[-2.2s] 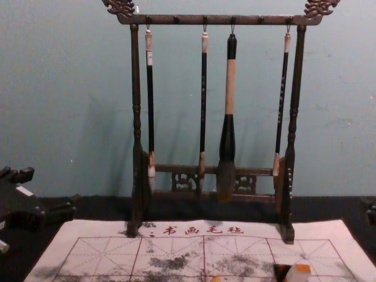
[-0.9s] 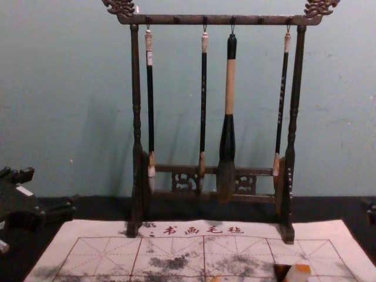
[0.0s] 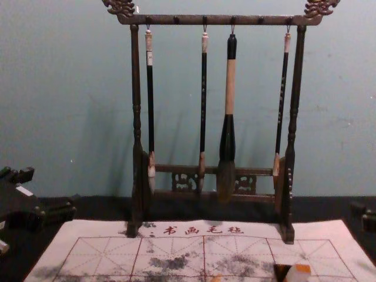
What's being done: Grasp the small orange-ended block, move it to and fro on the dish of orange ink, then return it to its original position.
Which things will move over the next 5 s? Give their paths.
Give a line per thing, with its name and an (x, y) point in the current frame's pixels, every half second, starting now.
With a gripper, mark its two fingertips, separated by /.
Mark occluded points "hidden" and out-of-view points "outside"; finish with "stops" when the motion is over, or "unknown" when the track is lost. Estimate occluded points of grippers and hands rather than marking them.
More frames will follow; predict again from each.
orange-ended block: (297, 277) (297, 277) (297, 277) (297, 277) (297, 277) (297, 277) (297, 277) (297, 277) (296, 275) (294, 273) (296, 240)
robot's right gripper: (354, 205)/outside (352, 270)/(365, 216) outside/(329, 238) outside/(305, 240) outside/(294, 244) outside/(297, 244) outside/(296, 245) (289, 281)/(294, 256) (294, 273)/(295, 264) (294, 262)/(296, 254) (298, 227)/(300, 220)

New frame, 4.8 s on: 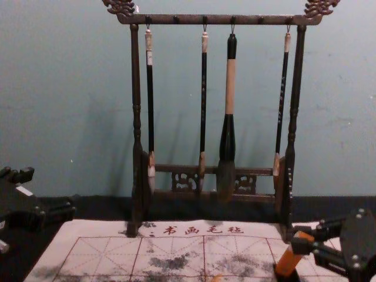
orange-ended block: (293, 254) (301, 218) (280, 220) (257, 236) (233, 252) (210, 268) (212, 270) (214, 271) (216, 274) (217, 277) (210, 278)
robot's right gripper: (295, 238)/(297, 231) (302, 199)/(305, 193) (281, 200)/(284, 195) (240, 241)/(243, 235) (215, 253)/(218, 247) (205, 255)/(209, 249) (204, 257)/(207, 251) (207, 258)/(210, 251) (220, 261)/(223, 254) (221, 275)/(223, 267) (199, 278)/(202, 270)

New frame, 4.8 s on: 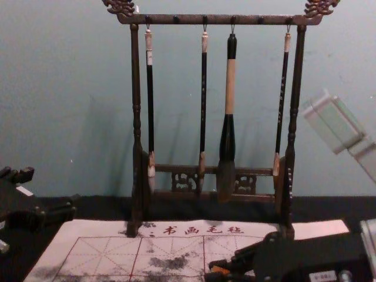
orange-ended block: (218, 278) (198, 277) (200, 272) (216, 268) (227, 272) (229, 277) (212, 277) (202, 275) (208, 272) (216, 269) (224, 268)
robot's right gripper: (209, 278)/(211, 270) (190, 275)/(193, 267) (194, 261)/(197, 255) (212, 254)/(215, 248) (222, 261)/(225, 255) (221, 273)/(224, 266) (205, 276)/(208, 269) (193, 270)/(196, 263) (203, 261)/(207, 254) (214, 255)/(218, 249) (220, 255)/(224, 248)

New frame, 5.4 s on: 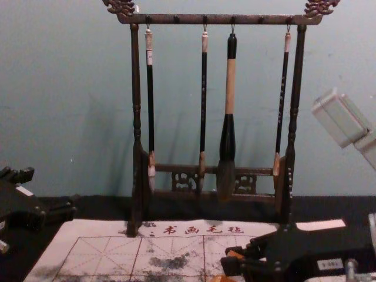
orange-ended block: (230, 272) (234, 274) (220, 276) (206, 277) (202, 274) (203, 270) (211, 268) (228, 245) (251, 207) (284, 210) (299, 234)
robot's right gripper: (226, 263)/(229, 257) (228, 269)/(231, 262) (215, 275)/(218, 268) (197, 275)/(201, 268) (191, 266)/(194, 260) (203, 258)/(206, 252) (210, 255)/(214, 249) (212, 238)/(215, 232) (242, 185)/(245, 180) (293, 187)/(296, 181) (301, 221)/(304, 214)

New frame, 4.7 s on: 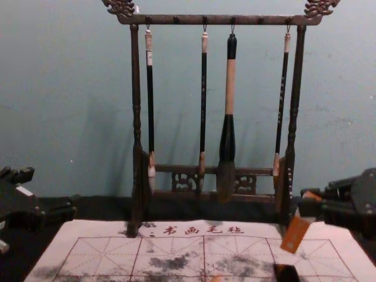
orange-ended block: (300, 222) (299, 243) (297, 245) (296, 247) (296, 250) (298, 255) (296, 261) (290, 267) (290, 270) (293, 271) (294, 271)
robot's right gripper: (301, 204)/(304, 198) (299, 224)/(301, 217) (298, 222)/(302, 217) (292, 224)/(296, 219) (295, 231)/(300, 226) (300, 234)/(304, 229) (297, 243)/(301, 238) (286, 250)/(291, 245) (287, 258)/(292, 252) (288, 259)/(293, 253) (280, 265)/(296, 248)

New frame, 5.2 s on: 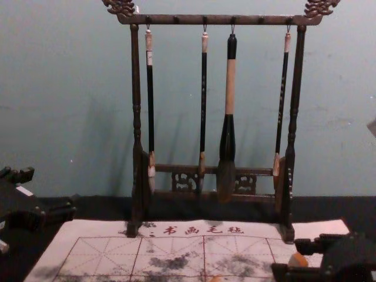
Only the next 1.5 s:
robot's right gripper: (277, 268)/(298, 245) (271, 247)/(303, 216) (323, 196)/(368, 174) (342, 228)/outside

